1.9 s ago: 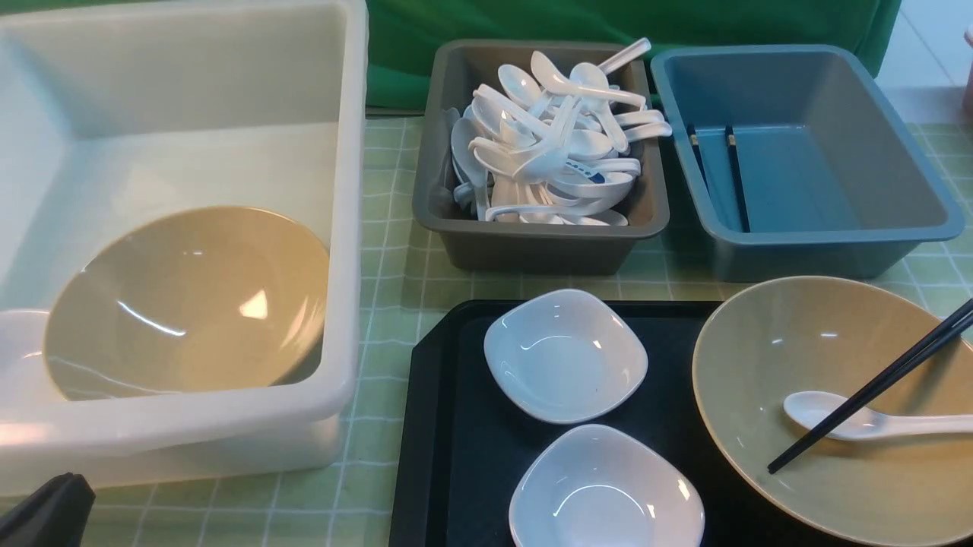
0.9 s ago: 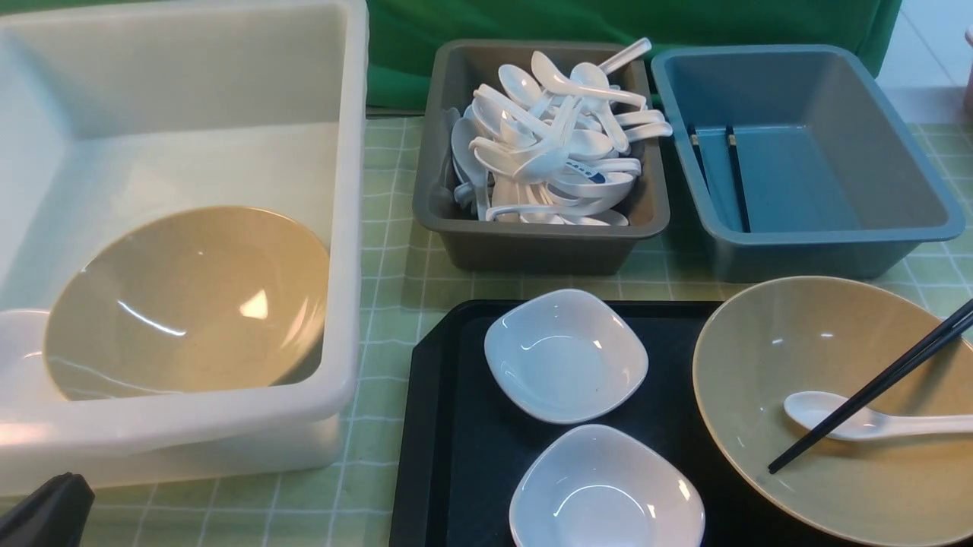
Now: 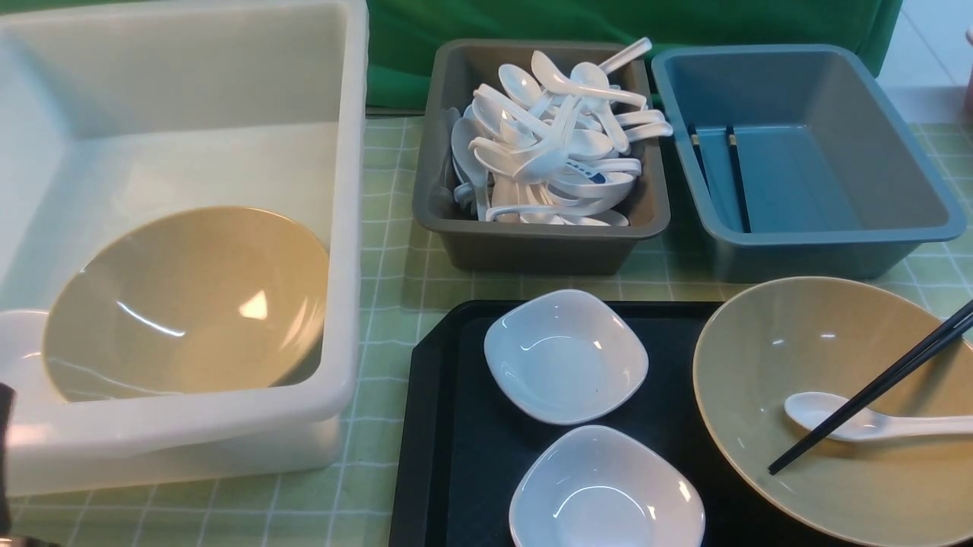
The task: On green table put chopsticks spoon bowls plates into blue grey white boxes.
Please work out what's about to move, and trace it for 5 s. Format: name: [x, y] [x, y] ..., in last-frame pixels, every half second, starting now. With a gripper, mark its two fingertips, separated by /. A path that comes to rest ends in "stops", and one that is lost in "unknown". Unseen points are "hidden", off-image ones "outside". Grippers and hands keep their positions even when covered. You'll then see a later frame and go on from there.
black chopstick: [877, 378] [877, 378] [877, 378] [877, 378] [877, 378] [874, 376] [857, 366] [857, 254] [845, 94] [789, 131] [756, 182]
black chopstick: [882, 384] [882, 384] [882, 384] [882, 384] [882, 384] [878, 383] [861, 374] [859, 258] [853, 94] [797, 131] [800, 179]
robot's left gripper: outside outside [9, 235]/[9, 235] [369, 365]/[369, 365] [420, 357]/[420, 357] [423, 361]/[423, 361] [423, 369]/[423, 369] [403, 261]/[403, 261] [387, 208]/[387, 208] [394, 226]/[394, 226] [401, 245]/[401, 245]
robot's right gripper: outside outside outside [889, 327]/[899, 297] [926, 352]/[911, 303] [894, 378]/[875, 334] [896, 360]/[891, 350] [896, 261]/[898, 250] [825, 63]/[835, 61] [783, 127]/[794, 127] [833, 94]/[872, 73]

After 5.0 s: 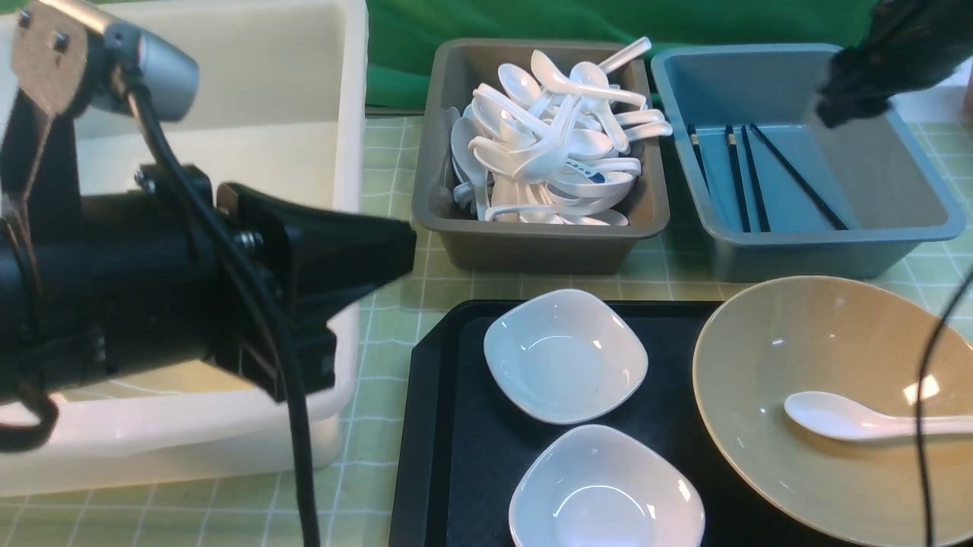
white soup spoon: [879, 418] [879, 418] [881, 422] [762, 285] [656, 197] [578, 165] [547, 154] [546, 158] [544, 162] [542, 167] [540, 170]
large tan bowl: [853, 412] [853, 412] [853, 412] [843, 403] stops
robot's left gripper: [401, 245]/[401, 245] [422, 330]/[422, 330] [422, 334]/[422, 334] [415, 330]/[415, 330] [411, 313]/[411, 313] [410, 313]/[410, 313] [437, 380]/[437, 380] [525, 329]/[525, 329] [520, 349]/[521, 349] [515, 313]/[515, 313] [533, 271]/[540, 272]
robot's right gripper: [833, 94]/[872, 73] [902, 359]/[911, 315] [906, 439]/[907, 395] [825, 340]/[830, 325] [581, 68]/[594, 62] [568, 55]/[603, 41] outside [881, 373]/[884, 370] [912, 351]/[915, 349] [891, 314]/[895, 312] [898, 312]/[900, 310]

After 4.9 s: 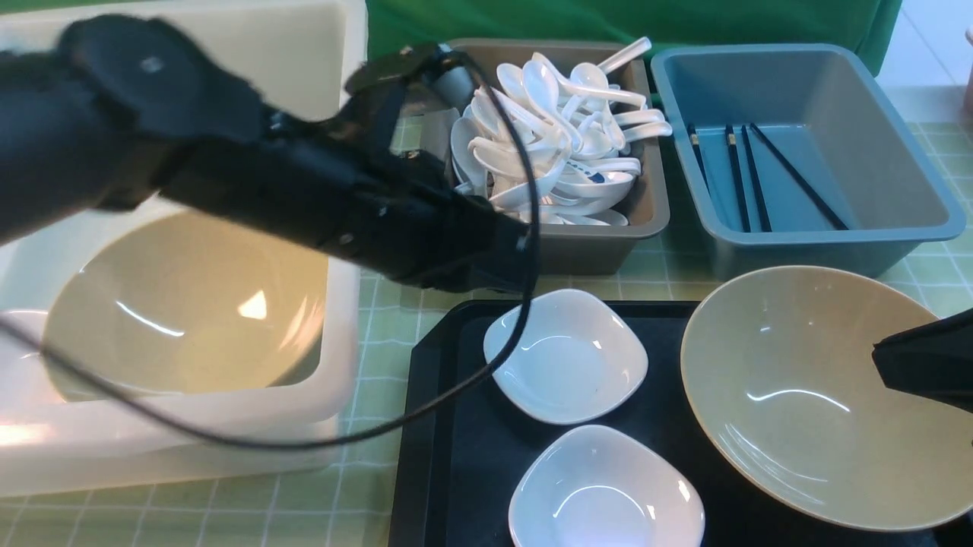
large tan bowl: [838, 398] [838, 398] [834, 408] [649, 212] [400, 124] [198, 254] [176, 297] stops
robot's left gripper: [525, 275]/[526, 276] [631, 328]/[691, 340] [715, 358]/[727, 359] [596, 144]/[598, 144] [104, 146]/[106, 145] [34, 307]/[36, 305] outside/[38, 269] [225, 165]/[297, 134] [490, 336]/[556, 335] [488, 344]/[550, 344] [508, 348]/[513, 348]
robot's right gripper: [892, 314]/[894, 312] [938, 312]/[941, 310] outside outside [602, 43]/[604, 38] [557, 120]/[559, 114] [573, 116]/[577, 108] [717, 68]/[723, 58] [814, 115]/[822, 100] [847, 219]/[856, 201] [847, 221]/[856, 199]

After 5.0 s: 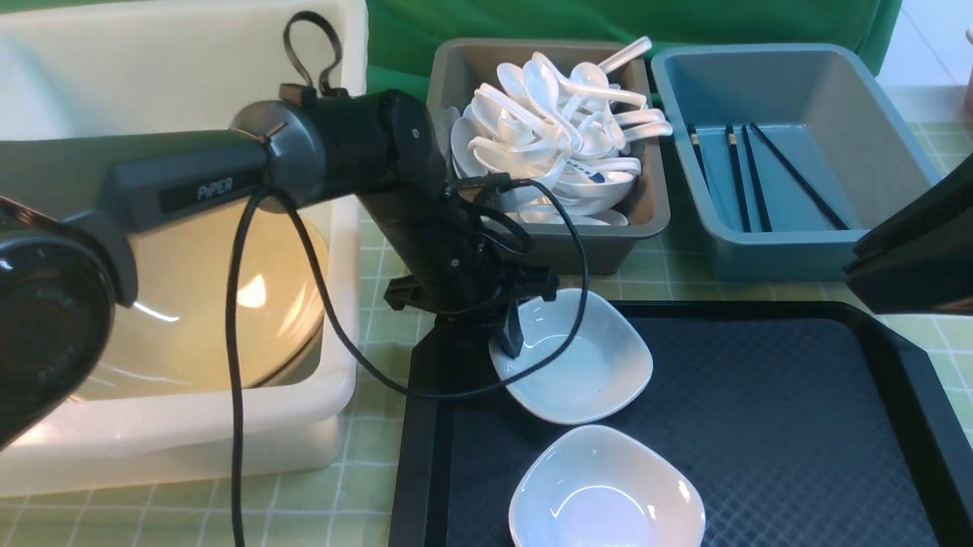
small white dish: [572, 356] [492, 310] [196, 213] [56, 266] [0, 344] [2, 357] [3, 362] hidden hidden hidden [3, 362]
small white dish: [605, 500] [608, 503] [608, 503] [608, 503] [608, 503] [608, 503] [608, 503] [608, 503] [608, 503] [605, 473] [314, 176]
robot's left gripper: [506, 349]/[513, 349] [505, 288]/[507, 287] [157, 159]/[159, 157] outside outside outside outside [463, 312]/[510, 331] [543, 477]/[581, 504] [558, 465]/[559, 466] [258, 162]/[260, 161]
robot's right gripper: [847, 221]/[856, 199] [845, 219]/[855, 194] [761, 130]/[772, 110] [716, 119]/[718, 115] [718, 109]/[720, 106] [722, 126]/[724, 122] [733, 138]/[735, 133] [873, 92]/[878, 85] [927, 139]/[931, 131] [932, 156]/[936, 147] [871, 121]/[876, 113]

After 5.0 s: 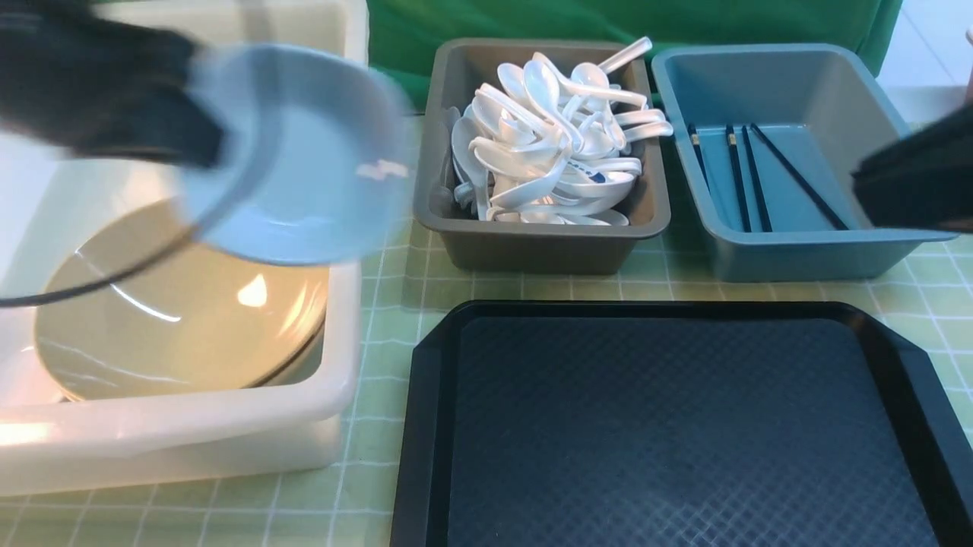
small white dish: [293, 155] [0, 182] [0, 273] [0, 348] stops
robot's left gripper: [206, 153]/[208, 153] outside outside outside outside outside [213, 159]/[224, 157] [167, 305]/[167, 305] outside [16, 470]/[16, 470] outside
robot's right gripper: [861, 116]/[866, 108] [688, 155]/[692, 148] [676, 127]/[680, 119] [669, 91]/[675, 80] [670, 115]/[677, 101] [684, 103]/[693, 87] outside outside outside outside outside

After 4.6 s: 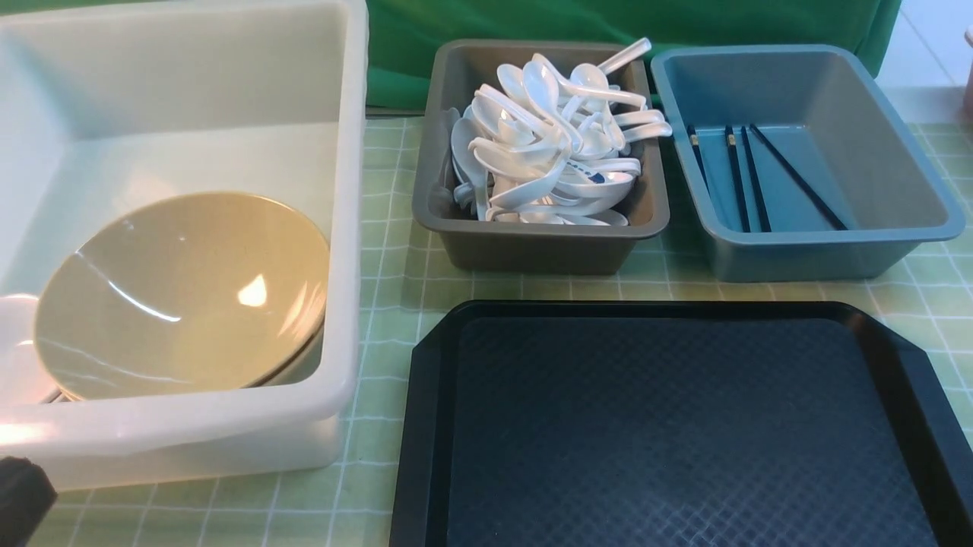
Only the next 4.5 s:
robot's left gripper: [24, 480]/[24, 480] outside [61, 492]/[61, 492] [92, 494]/[92, 494] stops

